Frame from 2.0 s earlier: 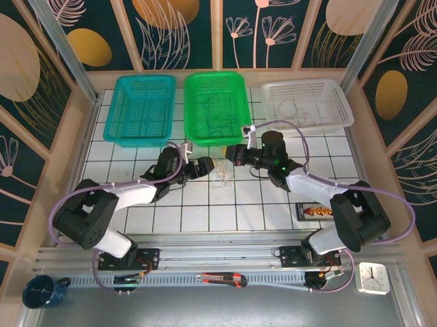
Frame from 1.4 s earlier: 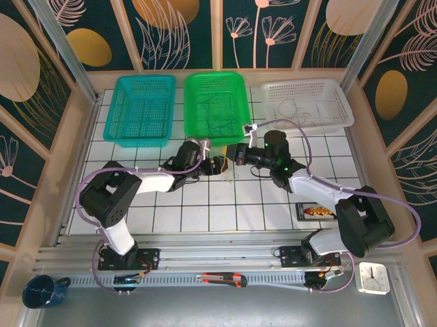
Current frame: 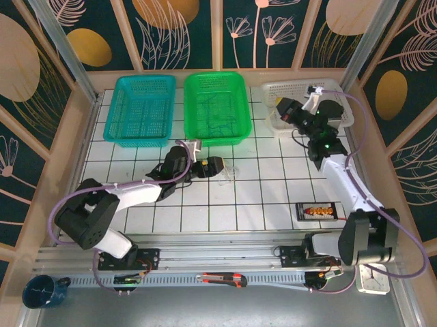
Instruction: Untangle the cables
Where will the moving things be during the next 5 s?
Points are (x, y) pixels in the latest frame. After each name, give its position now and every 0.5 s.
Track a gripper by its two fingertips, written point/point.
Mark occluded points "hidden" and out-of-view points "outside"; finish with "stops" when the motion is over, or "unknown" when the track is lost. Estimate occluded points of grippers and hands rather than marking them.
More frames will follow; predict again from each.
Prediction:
yellow cable: (273, 118) (291, 119) (295, 120) hidden (295, 121) stops
white cable: (227, 174) (225, 173) (224, 173) (223, 173) (223, 173) (223, 175) (225, 177) (227, 178) (228, 180) (229, 184) (228, 185)
white cable: (227, 175) (226, 175) (225, 174) (224, 174) (224, 174) (224, 175) (225, 176) (226, 178) (227, 179) (228, 184) (228, 186)
robot's left gripper: (206, 163)/(223, 162) (202, 161)/(218, 158) (201, 160)/(218, 157) (188, 160)/(203, 153) (180, 162)/(192, 151) (176, 168)/(188, 156) (173, 171)/(184, 158) (173, 171)/(184, 158) (186, 163)/(195, 153) (203, 154)/(208, 149) (207, 152)/(210, 149)
robot's right gripper: (277, 100)/(277, 100) (297, 99)/(297, 99) (301, 89)/(305, 95) (247, 125)/(254, 128) (214, 155)/(224, 152) (202, 165)/(211, 160) (206, 170)/(213, 165) (210, 168)/(210, 168) (214, 159)/(214, 159) stops

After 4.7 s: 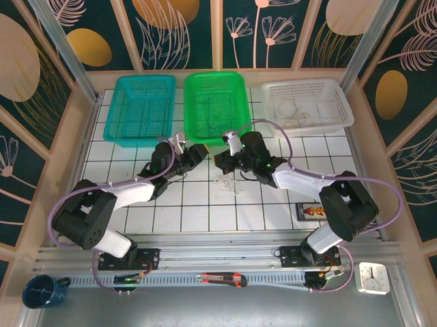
white cable: (225, 182) (222, 177) (220, 172) (220, 169) (221, 161) (222, 141) (218, 128) (209, 118) (198, 108) (200, 101) (185, 83)
white cable: (229, 185) (227, 185) (225, 185) (223, 185) (224, 183) (227, 176) (229, 174) (228, 174) (226, 174) (231, 175) (234, 175)
white cable: (229, 185) (227, 186) (225, 187) (225, 187) (225, 186) (229, 180) hidden hidden hidden (232, 177) (235, 176)
robot's left gripper: (204, 153)/(209, 148) (210, 152)/(210, 151) (211, 141)/(211, 141) (213, 137)/(213, 137) (215, 119)/(215, 119) (211, 93)/(211, 93) (199, 63)/(199, 63) (178, 42)/(178, 42) (165, 14)/(165, 14) (162, 5)/(162, 5) outside
robot's right gripper: (213, 158)/(214, 158) (213, 158)/(213, 158) (216, 162)/(223, 159) (213, 162)/(219, 160) (213, 159)/(214, 158) (216, 163)/(220, 163) (220, 171)/(226, 170) (222, 173)/(228, 173) (222, 173)/(230, 173) (229, 176)/(230, 176) (243, 175)/(243, 175)

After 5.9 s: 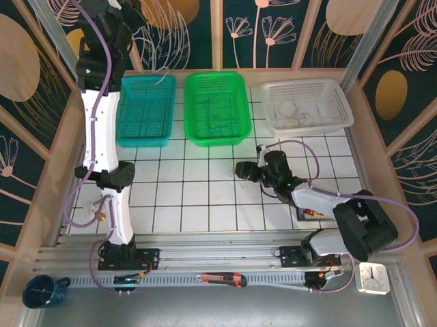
white cable: (159, 50) (140, 78) (142, 92) (141, 105) (144, 113) stops
white cable: (240, 175) (240, 175) (240, 174) (240, 174) (240, 174) (240, 174) (240, 174) (240, 173) (239, 170) (232, 163) (230, 159)
robot's left gripper: outside (122, 13)/(122, 13) (126, 36)/(127, 35) (116, 48)/(139, 36) (106, 51)/(132, 37) (95, 58)/(123, 44) (116, 123)/(136, 111) (142, 160)/(156, 148) (147, 157)/(159, 147) (165, 156)/(175, 147) (189, 162)/(198, 157)
robot's right gripper: (237, 166)/(249, 167) (240, 164)/(252, 165) (244, 165)/(257, 165) (246, 165)/(259, 165) (248, 164)/(261, 166) (246, 160)/(258, 162) (242, 164)/(254, 164) (243, 177)/(250, 178) (245, 162)/(245, 162) (239, 156)/(239, 156) (238, 154)/(238, 154)

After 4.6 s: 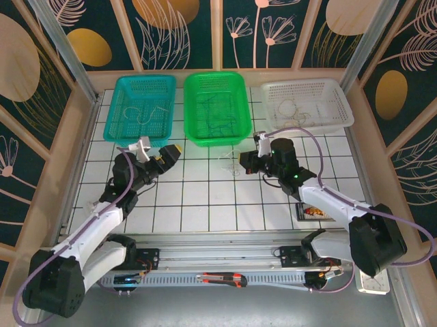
white cable: (230, 161) (230, 159) (229, 159) (230, 158) (231, 156) (230, 157) (225, 152) (220, 135) (228, 121) (234, 109) (193, 97)
robot's left gripper: (169, 156)/(180, 148) (193, 165)/(203, 160) (209, 164)/(216, 162) (217, 163)/(223, 162) (223, 159)/(226, 159) (220, 158)/(220, 158) (210, 151)/(210, 151) (209, 108)/(209, 108) (220, 88)/(220, 88) (222, 71)/(222, 71) (176, 36)/(176, 36)
robot's right gripper: (239, 156)/(239, 155) (238, 154)/(238, 154) (238, 155)/(238, 155) (238, 153)/(238, 153) (235, 155)/(235, 155) (259, 148)/(259, 148) (265, 156)/(265, 156) (255, 167)/(255, 167) (257, 165)/(257, 165) (265, 154)/(266, 154) (266, 156)/(274, 160)

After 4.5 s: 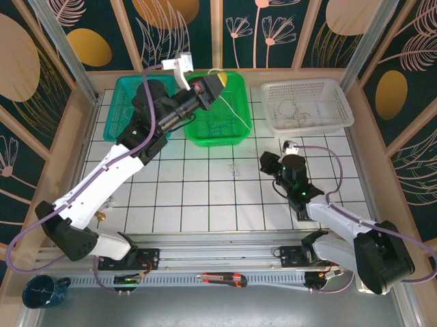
white cable: (234, 109) (190, 97) (150, 86) (146, 91) (143, 96) (142, 101) (144, 106) (147, 111) stops
robot's left gripper: (223, 74)/(223, 74) (179, 37)/(179, 37) (116, 0)/(117, 0) outside outside (103, 33)/(125, 22) (105, 47)/(129, 34) (119, 52)/(146, 41) (111, 49)/(140, 38) (111, 71)/(140, 61) (134, 135)/(154, 126)
robot's right gripper: (264, 153)/(265, 154) (267, 156)/(273, 160) (263, 157)/(274, 162) (260, 159)/(271, 163) (258, 159)/(270, 163) (258, 160)/(270, 163) (252, 160)/(264, 162) (231, 162)/(243, 162) (228, 166)/(241, 165) (229, 163)/(234, 163) (230, 159)/(230, 159)

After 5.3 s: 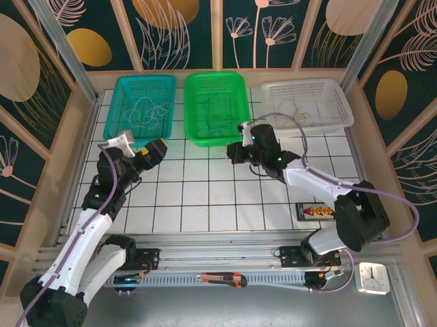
white cable: (229, 157) (221, 151) (214, 147) (208, 149) (207, 147) (216, 140) (216, 145) (213, 146) (216, 138) (222, 133) (224, 140)
robot's left gripper: (147, 149)/(163, 141) (164, 153)/(171, 149) (178, 153)/(183, 150) (199, 155)/(205, 152) (200, 155)/(202, 154) (193, 154)/(196, 153) (203, 144)/(209, 143) (207, 148)/(214, 147) (201, 150)/(209, 148) (195, 156)/(204, 154) (198, 147)/(207, 145)
robot's right gripper: (227, 149)/(227, 149) (223, 139)/(223, 139) (215, 142)/(215, 142) (207, 146)/(207, 146) (208, 141)/(208, 141) (220, 134)/(220, 134) (218, 140)/(218, 140) (212, 144)/(212, 144) (216, 139)/(216, 139) (230, 128)/(230, 128) (230, 133)/(230, 133)

